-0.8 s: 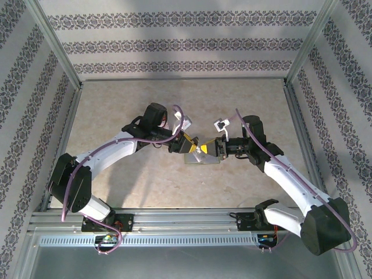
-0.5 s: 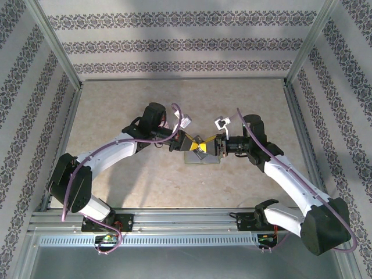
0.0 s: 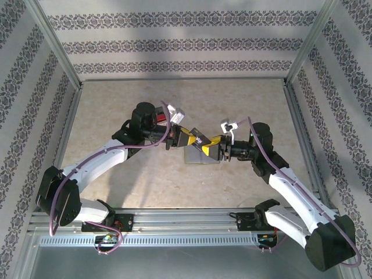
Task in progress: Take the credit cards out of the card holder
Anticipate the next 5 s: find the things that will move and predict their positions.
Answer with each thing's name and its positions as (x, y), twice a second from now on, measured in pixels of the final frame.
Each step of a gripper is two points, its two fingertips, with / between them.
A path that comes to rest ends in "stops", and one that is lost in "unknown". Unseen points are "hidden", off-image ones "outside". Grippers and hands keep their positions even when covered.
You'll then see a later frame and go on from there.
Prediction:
black VIP credit card: (199, 139) (198, 139) (197, 142) (194, 149) (191, 157) (191, 159) (190, 160) (184, 148) (172, 124) (163, 111) (156, 106)
robot's left gripper: (196, 139)/(196, 139) (196, 138)/(196, 138) (191, 131)/(195, 140) (183, 117)/(188, 137) (187, 139)/(187, 151) (189, 150)/(189, 153) (189, 156)/(189, 156) (185, 154)/(185, 154) (168, 116)/(168, 116) (160, 108)/(160, 108) (153, 105)/(153, 105)
robot's right gripper: (203, 148)/(205, 144) (203, 143)/(204, 143) (203, 145)/(203, 145) (197, 154)/(197, 154) (197, 158)/(197, 158) (197, 160)/(197, 160) (197, 160)/(197, 160) (197, 160)/(202, 149) (208, 143)/(223, 132) (216, 133)/(234, 127) (216, 134)/(234, 130)

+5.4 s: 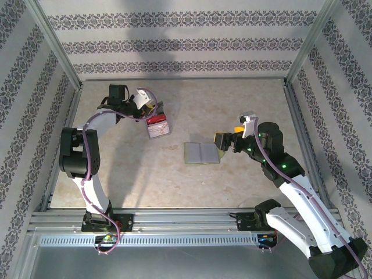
robot's left gripper: (152, 106)/(152, 106) (152, 111)/(152, 111) (151, 111)/(151, 111) (151, 112)/(152, 114) (150, 111)/(152, 115) (141, 107)/(153, 120) (124, 123)/(143, 131) (109, 135)/(130, 137) (113, 129)/(133, 132) (117, 133)/(136, 136) (113, 126)/(132, 127)
robot's right gripper: (216, 134)/(234, 129) (216, 133)/(234, 129) (215, 133)/(233, 129) (215, 134)/(232, 130) (212, 137)/(226, 134) (205, 146)/(224, 141) (228, 139)/(248, 140) (243, 137)/(264, 140) (247, 131)/(268, 133) (247, 128)/(268, 130) (240, 132)/(259, 132)

